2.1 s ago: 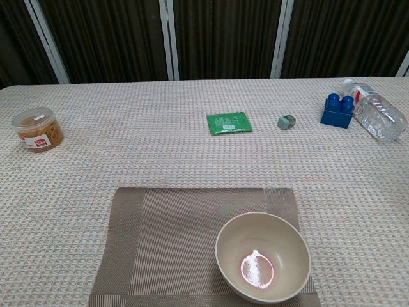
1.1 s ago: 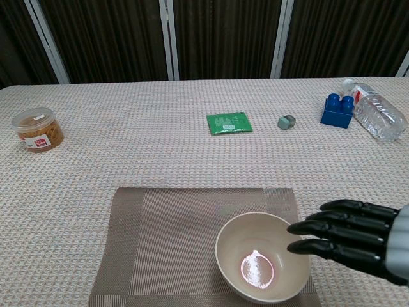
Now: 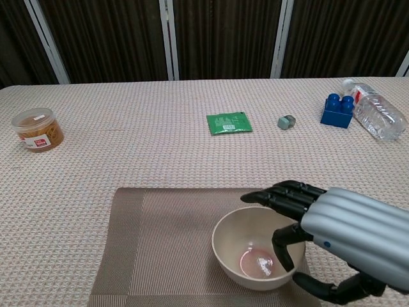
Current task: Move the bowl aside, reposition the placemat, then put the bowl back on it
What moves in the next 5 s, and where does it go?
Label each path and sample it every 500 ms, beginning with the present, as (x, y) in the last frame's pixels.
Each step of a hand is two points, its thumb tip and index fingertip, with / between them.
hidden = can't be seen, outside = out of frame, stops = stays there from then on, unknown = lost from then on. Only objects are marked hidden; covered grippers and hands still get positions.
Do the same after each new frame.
beige bowl: (258, 248) (305, 145) (348, 144) (349, 155) stops
left robot hand: outside outside outside outside outside (5, 255)/(36, 219) (24, 306)/(75, 295) (52, 306)/(91, 305) (70, 306)/(103, 306) (79, 306)/(107, 306) (92, 306)/(106, 306)
right robot hand: (295, 276)/(290, 269) (332, 163)/(329, 151) (364, 158)/(363, 148) (366, 188)/(341, 129) (401, 162)/(380, 70) outside outside outside outside outside outside

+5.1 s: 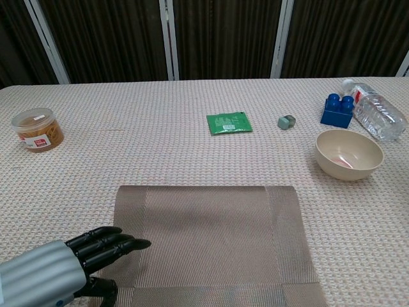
brown woven placemat: (208, 248) (204, 246) (200, 222) (198, 210) (195, 214) stops
left robot hand: (95, 306)/(106, 306) (130, 206)/(134, 201) (135, 114)/(137, 111) (109, 103)/(113, 80) (68, 110)/(72, 51) outside outside outside outside outside outside
right robot hand: outside outside outside outside outside (382, 276)/(328, 223) (361, 291)/(312, 244) (335, 298)/(294, 258) (317, 291)/(284, 257) (305, 279)/(285, 262) (305, 270)/(301, 264)

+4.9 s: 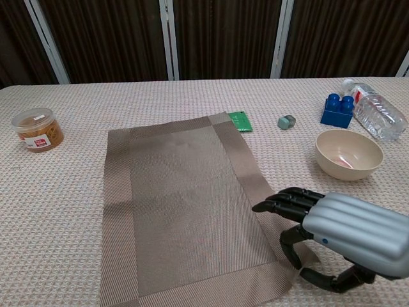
brown woven placemat: (196, 214) (203, 214) (247, 198) (279, 185) (281, 181) stops
left robot hand: outside outside outside outside outside (22, 130)/(46, 80) (103, 163)/(127, 128) (128, 177)/(146, 149) (131, 178)/(148, 154) (139, 173)/(151, 161) (147, 167)/(154, 161)
right robot hand: (302, 272)/(298, 267) (316, 258)/(312, 253) (361, 173)/(355, 169) (385, 111)/(364, 102) (405, 97)/(332, 56) outside outside outside outside outside outside

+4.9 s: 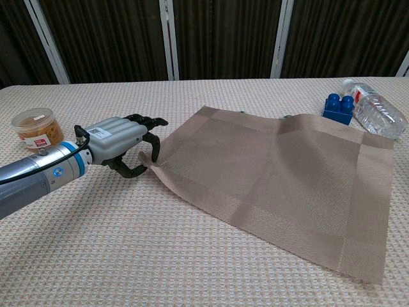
brown woven placemat: (282, 182) (281, 183) (262, 190) (221, 204) (187, 216) (177, 221) (172, 226) stops
left robot hand: (146, 167)/(154, 161) (148, 165)/(151, 162) (124, 183)/(128, 179) (78, 213)/(83, 209) (43, 231)/(47, 229) (26, 251)/(42, 236) (2, 233)/(37, 177) (0, 163)/(10, 105) outside outside outside
right robot hand: outside outside outside outside outside outside outside outside outside (373, 186)/(355, 158) (353, 176)/(356, 162)

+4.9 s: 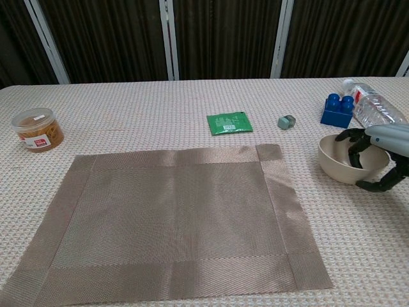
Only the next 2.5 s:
beige bowl: (353, 159) (329, 126) (261, 137) (215, 179) (188, 206) (182, 213)
right robot hand: (357, 183)/(360, 169) (328, 158)/(334, 142) (275, 175)/(278, 160) (235, 218)/(238, 205) (216, 239)/(204, 225) (234, 230)/(178, 182)

